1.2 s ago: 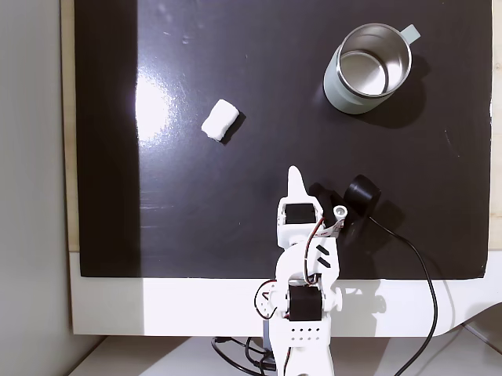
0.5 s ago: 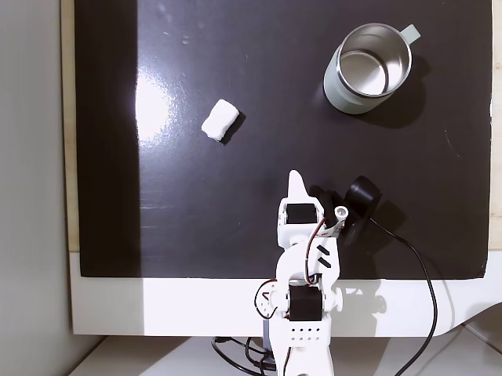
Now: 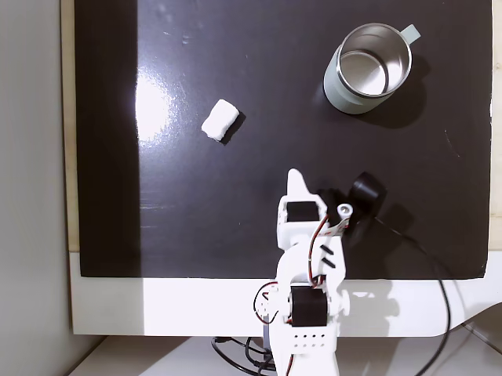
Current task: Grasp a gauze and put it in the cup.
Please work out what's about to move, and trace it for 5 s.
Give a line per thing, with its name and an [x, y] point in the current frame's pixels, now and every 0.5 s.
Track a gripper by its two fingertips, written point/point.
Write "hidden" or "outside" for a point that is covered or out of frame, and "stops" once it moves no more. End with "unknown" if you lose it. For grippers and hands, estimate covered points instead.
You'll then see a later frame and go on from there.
gripper: [293, 171]/[293, 171] [280, 137]/[280, 136] [265, 124]/[252, 94] [244, 124]/[223, 90] [228, 137]/[206, 108] [225, 140]/[220, 133] [221, 133]/[218, 128] [242, 97]/[238, 91] [373, 90]/[374, 82] [401, 59]/[403, 51] [372, 55]/[374, 47]

